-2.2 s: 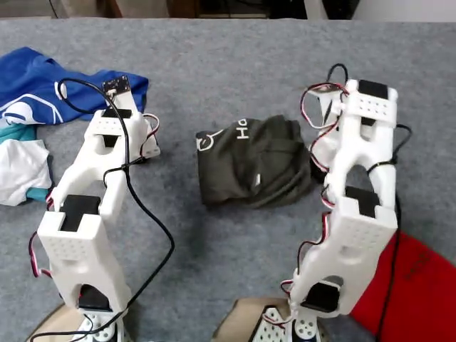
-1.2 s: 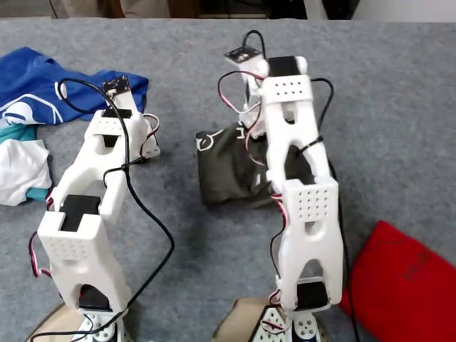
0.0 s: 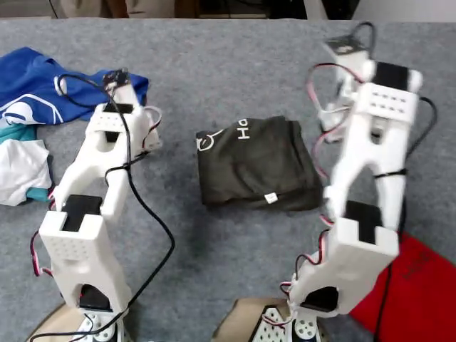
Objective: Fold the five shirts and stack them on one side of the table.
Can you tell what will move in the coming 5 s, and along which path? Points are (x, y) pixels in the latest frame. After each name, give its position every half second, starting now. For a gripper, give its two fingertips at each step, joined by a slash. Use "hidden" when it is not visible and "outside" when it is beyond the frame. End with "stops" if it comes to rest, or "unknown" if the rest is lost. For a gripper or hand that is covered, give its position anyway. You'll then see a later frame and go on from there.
dark olive shirt: (256, 165) (256, 165) (261, 166) (270, 165) (270, 166) (261, 165) (261, 165) (261, 165) (258, 163) stops
left gripper: (133, 152)/(142, 153) (187, 147)/(198, 147) (203, 145)/(211, 145) (194, 120)/(207, 118) (186, 110)/(217, 106) (184, 116)/(212, 113) (182, 115)/(217, 110) (196, 148)/(219, 146) (189, 145)/(212, 142) (185, 142)/(207, 138) (181, 135)/(205, 130)
right gripper: (345, 145)/(336, 146) (305, 152)/(293, 154) (310, 157)/(301, 159) (339, 143)/(331, 144) (335, 146)/(324, 147) (316, 143)/(299, 145) (353, 191)/(333, 191) (319, 204)/(294, 197) (298, 196)/(273, 185) (292, 189)/(278, 183) (292, 188)/(284, 185)

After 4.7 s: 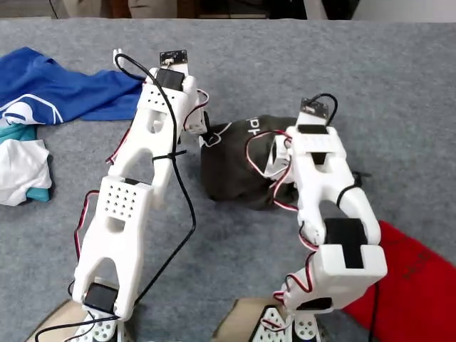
dark olive shirt: (255, 161) (255, 161) (255, 161) (256, 161) (274, 162) (340, 181) (402, 223) (408, 254) (414, 285) hidden (417, 299)
left gripper: (185, 142)/(207, 138) (178, 131)/(203, 125) (191, 143)/(212, 135) (203, 152)/(217, 144) (222, 145)/(229, 143) (281, 162)/(289, 160) (334, 193)/(346, 190) (337, 195)/(357, 188) (339, 197)/(368, 186) (214, 130)/(243, 123) (52, 151)/(65, 141)
right gripper: (291, 187)/(282, 184) (293, 189)/(285, 185) (293, 189)/(285, 185) (293, 189)/(285, 185) (315, 188)/(308, 185) (390, 214)/(383, 209) (452, 253)/(446, 247) outside outside (430, 249)/(409, 232) (388, 213)/(368, 205)

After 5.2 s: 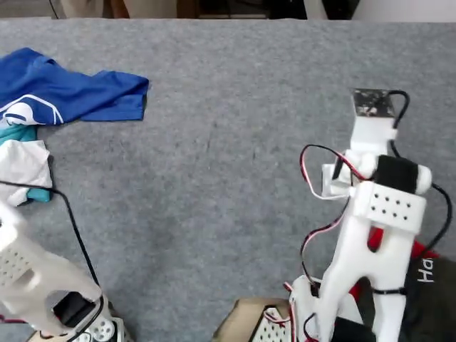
royal blue shirt: (58, 93) (58, 93) (58, 93) (58, 93) (58, 93) (59, 93) (61, 97) (64, 103) (66, 109) (70, 116) (77, 126)
turquoise shirt: (25, 139) (24, 140) (20, 143) stops
left gripper: (0, 195)/(4, 180) (0, 207)/(0, 199) (0, 193)/(0, 186) (15, 158)/(23, 149) (45, 120)/(60, 113) (66, 110)/(82, 105) (79, 92)/(103, 83) (76, 105)/(95, 99) (74, 118)/(86, 115) (85, 123)/(97, 121) (116, 119)/(139, 112)
right gripper: (360, 189)/(341, 187) (342, 184)/(328, 184) (330, 166)/(318, 166) (301, 149)/(289, 150) (267, 142)/(256, 143) (266, 141)/(254, 143) (266, 141)/(254, 143) (266, 141)/(254, 143) (266, 141)/(254, 143) (268, 141)/(256, 142) (272, 140)/(261, 140)

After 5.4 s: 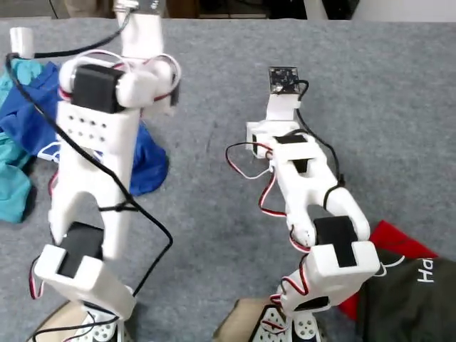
royal blue shirt: (83, 133) (83, 134) (92, 138) (139, 154) (183, 178) (192, 191) (192, 190) (192, 190) (187, 189) stops
turquoise shirt: (20, 141) (20, 141) (21, 140) (26, 135) (30, 133) stops
left gripper: (141, 115)/(172, 105) (127, 135)/(146, 129) (126, 154)/(135, 151) (180, 165)/(187, 165) (221, 183)/(232, 187) (205, 185)/(230, 193) (158, 174)/(176, 177) (112, 163)/(122, 162) (74, 160)/(80, 156) (62, 161)/(69, 157) (60, 161)/(67, 157)
right gripper: (276, 139)/(264, 139) (276, 139)/(264, 139) (281, 138)/(270, 137) (306, 128)/(295, 126) (334, 122)/(323, 118) (337, 122)/(326, 118) (285, 129)/(275, 127) (234, 135)/(225, 137) (218, 136)/(209, 138) (241, 121)/(228, 123) (229, 135)/(213, 137)

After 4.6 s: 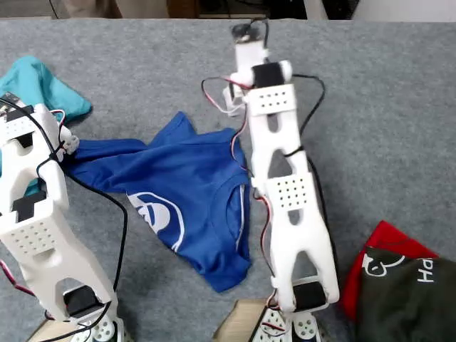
royal blue shirt: (184, 188) (184, 188) (184, 188) (184, 190) (185, 196) stops
right gripper: (247, 118)/(232, 120) (224, 139)/(208, 142) (231, 153)/(218, 157) (237, 194)/(229, 196) (244, 197)/(235, 200) (251, 200)/(242, 203) (242, 177)/(233, 180) (232, 153)/(224, 156) (235, 146)/(226, 149) (245, 177)/(236, 180) (250, 200)/(239, 204)

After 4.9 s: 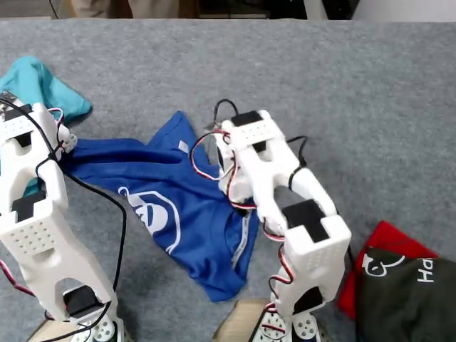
royal blue shirt: (184, 199) (184, 199) (184, 199) (184, 199) (184, 199) (184, 199) (184, 199) (184, 199) (184, 195) (184, 192) (184, 189)
left gripper: (60, 161)/(67, 157) (60, 161)/(67, 157) (60, 161)/(67, 157) (60, 161)/(67, 157) (60, 161)/(67, 157) (60, 161)/(67, 157) (60, 161)/(67, 157) (60, 161)/(67, 157) (55, 147)/(68, 137) (49, 133)/(69, 118) (44, 118)/(70, 98)
right gripper: (250, 207)/(240, 210) (248, 174)/(234, 177) (244, 175)/(232, 178) (243, 179)/(231, 182) (236, 185)/(225, 187) (230, 187)/(219, 190) (232, 183)/(219, 187) (235, 155)/(220, 159) (268, 138)/(254, 140) (301, 122)/(289, 121) (333, 105)/(323, 102)

